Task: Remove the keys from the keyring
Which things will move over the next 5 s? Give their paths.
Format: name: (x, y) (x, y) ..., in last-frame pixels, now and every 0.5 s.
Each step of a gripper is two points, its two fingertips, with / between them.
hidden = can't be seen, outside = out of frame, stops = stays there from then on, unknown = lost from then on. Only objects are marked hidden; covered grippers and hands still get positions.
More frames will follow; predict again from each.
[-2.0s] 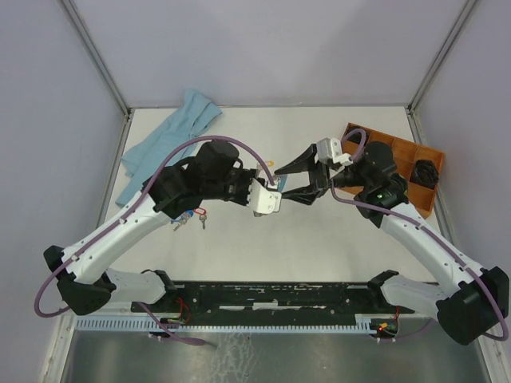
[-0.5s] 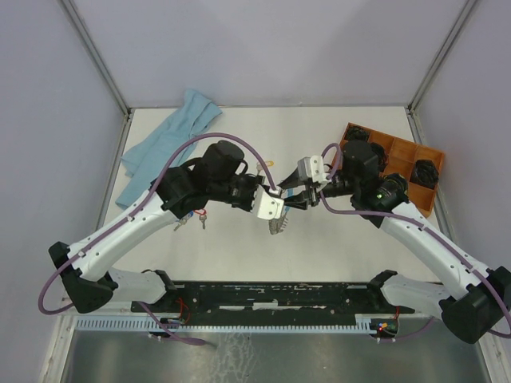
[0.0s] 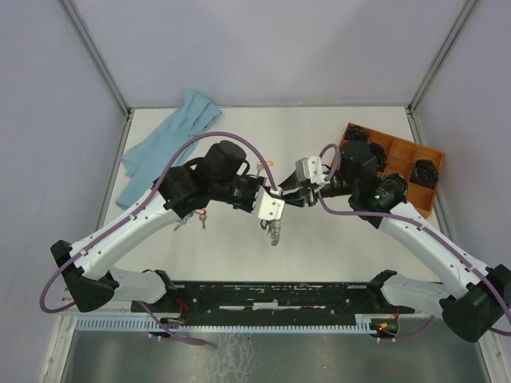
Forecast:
large keyring with blue handle: (275, 219) (268, 222) (266, 224) (268, 223) (271, 220) (270, 223) (269, 227) (271, 228) (270, 231) (269, 230) (261, 216)
robot's left gripper: (271, 198)/(271, 198) (270, 200)/(270, 200) (270, 202)/(270, 202) (268, 202)/(268, 202) (268, 203)/(268, 203) (267, 203)/(267, 203) (268, 206)/(267, 207) (269, 209)/(269, 211) (269, 208)/(269, 212) (267, 210)/(267, 210) (257, 203)/(257, 203)
robot's right gripper: (270, 199)/(269, 191) (269, 197)/(269, 193) (271, 202)/(270, 194) (272, 205)/(272, 195) (270, 201)/(270, 196) (269, 200)/(269, 200) (270, 202)/(270, 202) (269, 205)/(269, 205) (268, 205)/(268, 205) (269, 207)/(269, 207) (279, 220)/(273, 194)

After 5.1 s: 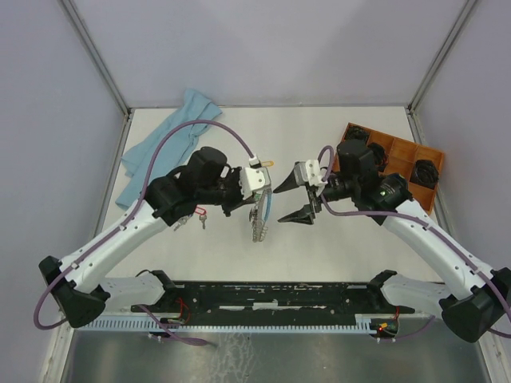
large keyring with blue handle: (260, 215) (261, 227) (257, 227) (257, 224) (262, 229) (259, 228) (259, 229) (264, 233) (262, 225) (259, 217) (265, 210)
key with green tag: hidden (254, 207) (256, 208) (259, 209) (258, 210) (259, 210) (259, 212) (258, 214) (257, 211) (257, 208) (261, 197)
robot's left gripper: (254, 201)/(254, 201) (246, 211)/(246, 211) (253, 212)/(253, 212) (254, 215)/(254, 215) (255, 218)/(255, 218) (256, 217)/(256, 217) (258, 219)/(258, 219) (259, 219)/(259, 221) (258, 213)/(261, 222) (247, 197)/(255, 214) (245, 194)/(253, 208)
robot's right gripper: (279, 218)/(274, 191) (266, 211)/(265, 189) (260, 216)/(257, 199) (258, 216)/(256, 205) (257, 209)/(257, 209) (258, 211)/(257, 208) (257, 213)/(257, 213) (257, 211)/(257, 211) (257, 210)/(257, 210) (259, 204)/(259, 204) (266, 185)/(266, 185)

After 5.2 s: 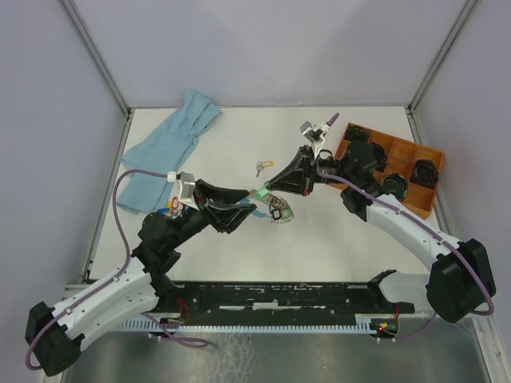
large keyring with blue handle: (267, 207) (269, 209) (271, 208) (271, 207) (270, 206) (258, 202) (272, 209) (274, 213) (277, 215) (280, 218) (281, 222)
key with green tag: (263, 192) (263, 192) (265, 189) (267, 188) (267, 184) (263, 180) hidden (274, 192) (276, 192) (276, 194) (275, 197)
robot's left gripper: (248, 191)/(255, 203) (255, 190)/(260, 195) (260, 186)/(263, 189) (266, 187)/(266, 187) (262, 180)/(262, 180) (262, 186)/(262, 186) (268, 187)/(268, 187) (270, 190)/(270, 190) (272, 192)/(272, 192) (273, 193)/(273, 193) (277, 186)/(278, 192)
robot's right gripper: (267, 183)/(267, 183) (268, 181)/(268, 181) (267, 181)/(267, 181) (267, 182)/(267, 182) (272, 189)/(274, 169) (286, 203)/(282, 173) (274, 199)/(272, 177) (270, 202)/(268, 188) (270, 202)/(269, 190) (269, 195)/(269, 195) (271, 197)/(271, 197)

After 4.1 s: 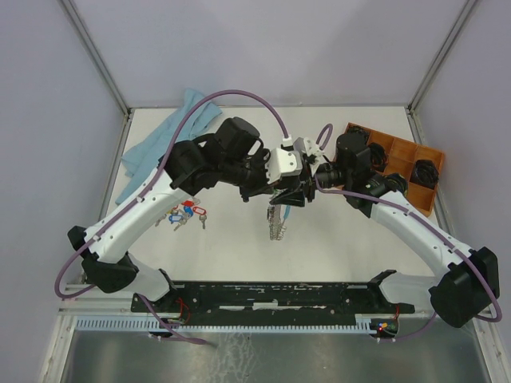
large keyring with blue handle: (279, 215) (280, 219) (282, 223) (284, 226) (288, 228) (289, 230) (287, 231) stops
key with green tag: (277, 192) (276, 195) (275, 198) (275, 201) (277, 207) (278, 209) (278, 209) (278, 210) (278, 210) (278, 209) (280, 205)
robot's left gripper: (273, 192)/(273, 192) (274, 194)/(274, 194) (270, 184)/(273, 196) (258, 203)/(265, 222) (271, 204)/(274, 212) (277, 209)/(278, 216) (280, 212)/(281, 219) (281, 211)/(282, 219) (281, 211)/(282, 218) (281, 215)/(281, 215) (275, 212)/(275, 212)
robot's right gripper: (270, 201)/(268, 189) (270, 196)/(270, 196) (272, 197)/(272, 197) (278, 205)/(278, 205) (279, 210)/(279, 210) (279, 211)/(279, 211) (279, 211)/(279, 211) (280, 212)/(280, 212) (279, 212)/(279, 212) (279, 212)/(279, 212) (285, 203)/(285, 203)

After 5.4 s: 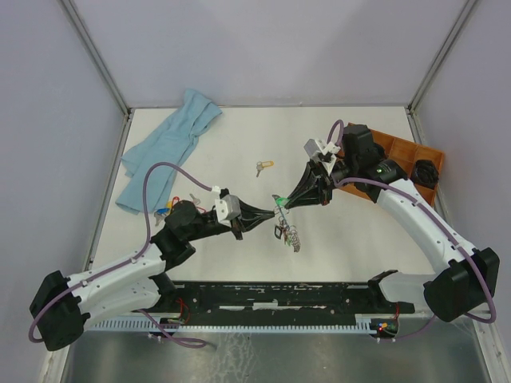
large keyring with blue handle: (288, 227) (286, 221) (291, 216) (287, 223) (291, 220) (293, 220) (291, 225) (291, 223) (286, 223) (280, 217) (279, 212)
key with green tag: (282, 202) (281, 200) (282, 199) (283, 199) (283, 199) (283, 199) (284, 199) (285, 199) (281, 202) (279, 197) (277, 193)
robot's left gripper: (274, 213)/(274, 213) (269, 207)/(269, 207) (268, 205)/(268, 205) (258, 205)/(262, 212) (267, 201)/(273, 217) (275, 190)/(280, 203) (284, 190)/(286, 196) (288, 194)/(288, 194) (284, 193)/(284, 193) (279, 188)/(279, 188) (278, 183)/(278, 183)
robot's right gripper: (285, 203)/(285, 203) (284, 202)/(284, 202) (285, 201)/(285, 201) (285, 201)/(285, 201) (285, 201)/(285, 201) (285, 201)/(285, 201) (284, 202)/(284, 202) (284, 201)/(284, 201) (286, 207)/(281, 189) (293, 202)/(291, 188) (289, 212)/(288, 206)

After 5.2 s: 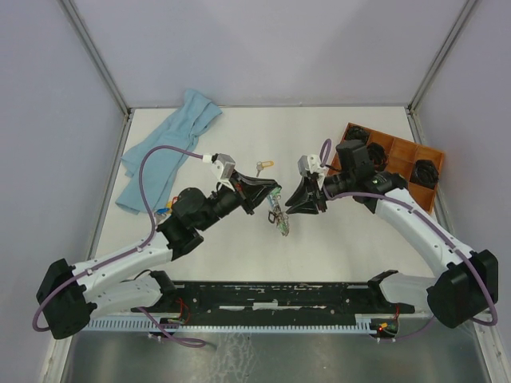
large keyring with blue handle: (279, 212) (276, 212) (277, 215) (279, 217) (285, 221) (283, 220) (275, 219) (280, 218) (274, 217) (280, 216) (284, 218)
key with green tag: (275, 192) (275, 192) (278, 194) (280, 197) (283, 200) (282, 200) (280, 200) (279, 201) (279, 201) (279, 203) (284, 203)
robot's left gripper: (276, 182)/(276, 182) (276, 182)/(276, 182) (276, 182)/(276, 182) (277, 182)/(277, 182) (284, 192)/(284, 192) (286, 192)/(286, 192) (281, 191)/(281, 191) (281, 192)/(281, 192) (281, 192)/(281, 192) (281, 193)/(281, 193) (287, 193)/(287, 193)
robot's right gripper: (287, 211)/(286, 205) (281, 204)/(280, 196) (279, 199)/(279, 198) (284, 200)/(284, 200) (291, 207)/(291, 207) (291, 206)/(291, 204) (288, 216)/(286, 208) (282, 210)/(281, 202) (280, 205)/(280, 205) (286, 206)/(286, 206) (292, 209)/(292, 209)

